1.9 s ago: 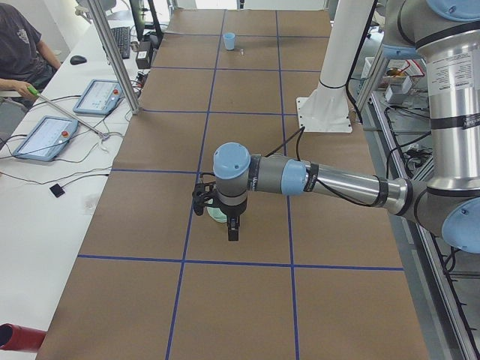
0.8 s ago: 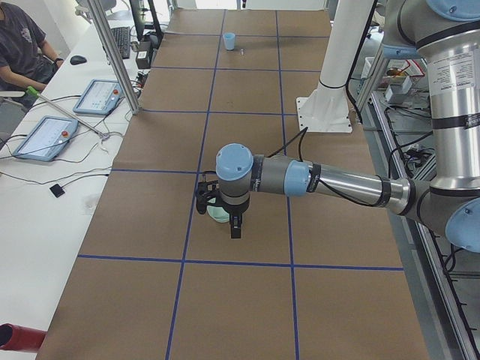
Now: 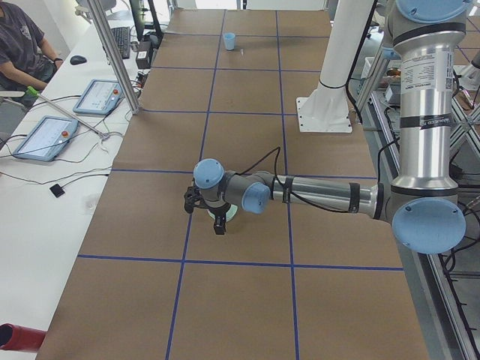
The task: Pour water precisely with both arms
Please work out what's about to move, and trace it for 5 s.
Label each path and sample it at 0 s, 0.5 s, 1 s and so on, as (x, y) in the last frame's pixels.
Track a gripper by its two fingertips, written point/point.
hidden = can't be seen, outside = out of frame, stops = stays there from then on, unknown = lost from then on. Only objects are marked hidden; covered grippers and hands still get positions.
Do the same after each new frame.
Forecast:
pale green bowl: (221, 211) (221, 211) (221, 211) hidden hidden hidden hidden hidden (228, 110) stops
robot's left gripper: (223, 232)/(225, 209) (221, 233)/(224, 211) (218, 230)/(220, 210) (222, 223)/(223, 214) (224, 186)/(224, 186) (230, 124)/(230, 123) (232, 112)/(232, 112) (233, 113)/(232, 113) (233, 114)/(232, 113) (233, 110)/(230, 102) (230, 104)/(226, 93)
robot's right gripper: (245, 11)/(246, 7) (245, 11)/(246, 8) (245, 11)/(246, 8) (245, 11)/(246, 8) (245, 12)/(246, 9) (245, 12)/(246, 9) (244, 12)/(245, 9) (244, 12)/(245, 9) (244, 12)/(245, 9) (243, 11)/(244, 8) (244, 20)/(241, 16)

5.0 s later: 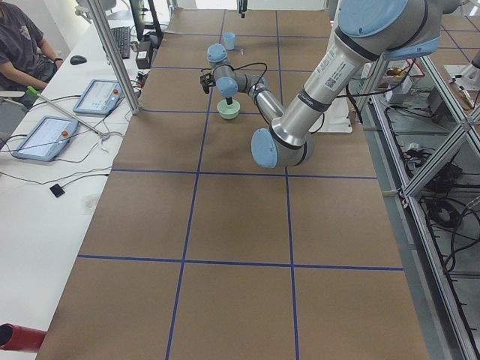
robot's right gripper: (244, 20)/(241, 16) (246, 28)/(240, 23) (245, 30)/(238, 24) (242, 31)/(236, 25) (240, 35)/(233, 30) (239, 40)/(233, 35) (238, 42)/(232, 37) (237, 43)/(230, 38) (235, 44)/(228, 39) (233, 45)/(226, 39) (230, 45)/(225, 41)

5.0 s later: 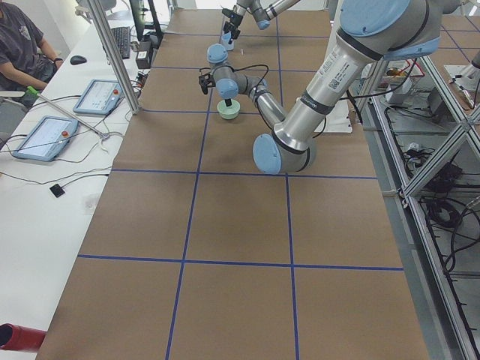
light blue cup: (227, 41) (221, 44) (215, 48) (218, 66) (221, 83) (222, 85) stops
robot's left gripper: (228, 106)/(224, 91) (227, 105)/(223, 90) (223, 108)/(219, 93) (215, 133)/(212, 117) (211, 147)/(209, 129) stops
robot's right gripper: (230, 45)/(225, 41) (224, 46)/(219, 42) (215, 53)/(211, 50) (216, 77)/(211, 72) (224, 88)/(217, 81) (227, 86)/(217, 79) (229, 90)/(218, 85) (227, 91)/(216, 88) (228, 90)/(216, 90) stops

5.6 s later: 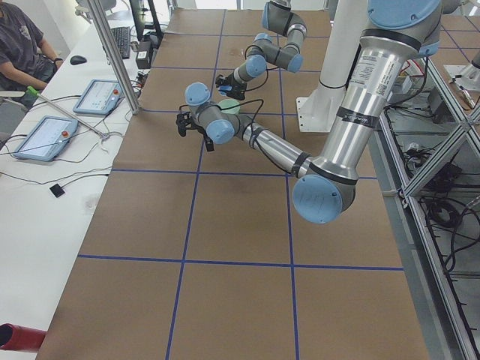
light blue cup: (224, 88) (225, 73) (226, 59) (227, 44) (231, 42) stops
robot's left gripper: (211, 149)/(209, 132) (211, 149)/(209, 131) (211, 146)/(209, 128) (212, 144)/(209, 126) (212, 143)/(210, 125) stops
robot's right gripper: (229, 90)/(218, 87) (229, 77)/(218, 71) (227, 65)/(218, 57) (229, 52)/(224, 45) (235, 43)/(231, 37) (231, 43)/(231, 39) (231, 44)/(231, 40) (231, 44)/(231, 40) (232, 44)/(232, 38) (233, 44)/(232, 38) (233, 39)/(232, 33)

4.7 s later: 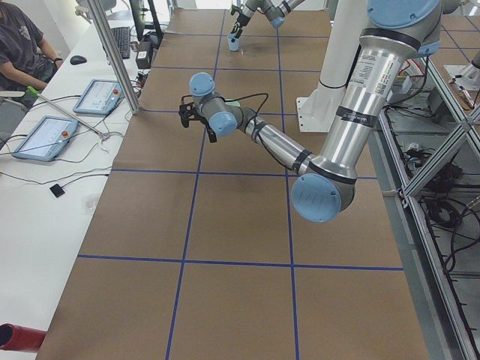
pale green bowl: (228, 110) (228, 110) (228, 110) (228, 110) (228, 109) (227, 109) (220, 114) (222, 154) (226, 197) (227, 210) (228, 218)
robot's left gripper: (213, 141)/(211, 122) (214, 138)/(211, 120) (224, 124)/(221, 109) (226, 118)/(224, 104) (231, 121)/(229, 110) (230, 117)/(230, 115) (223, 120)/(223, 120) (224, 166)/(224, 166) (224, 208)/(224, 208) (225, 226)/(225, 225) (222, 225)/(225, 216)
robot's right gripper: (233, 43)/(232, 37) (233, 35)/(232, 30) (233, 24)/(232, 19) (236, 15)/(234, 10) stops

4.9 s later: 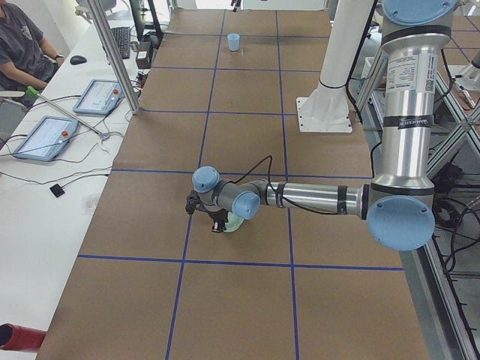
robot's left gripper: (224, 227)/(226, 221) (212, 217)/(216, 201) (201, 231)/(207, 214) (200, 249)/(207, 222) (209, 251)/(213, 224) (210, 247)/(215, 220) (213, 246)/(218, 220) (212, 245)/(217, 218) (211, 243)/(216, 217) (211, 243)/(216, 216) (210, 240)/(216, 213)

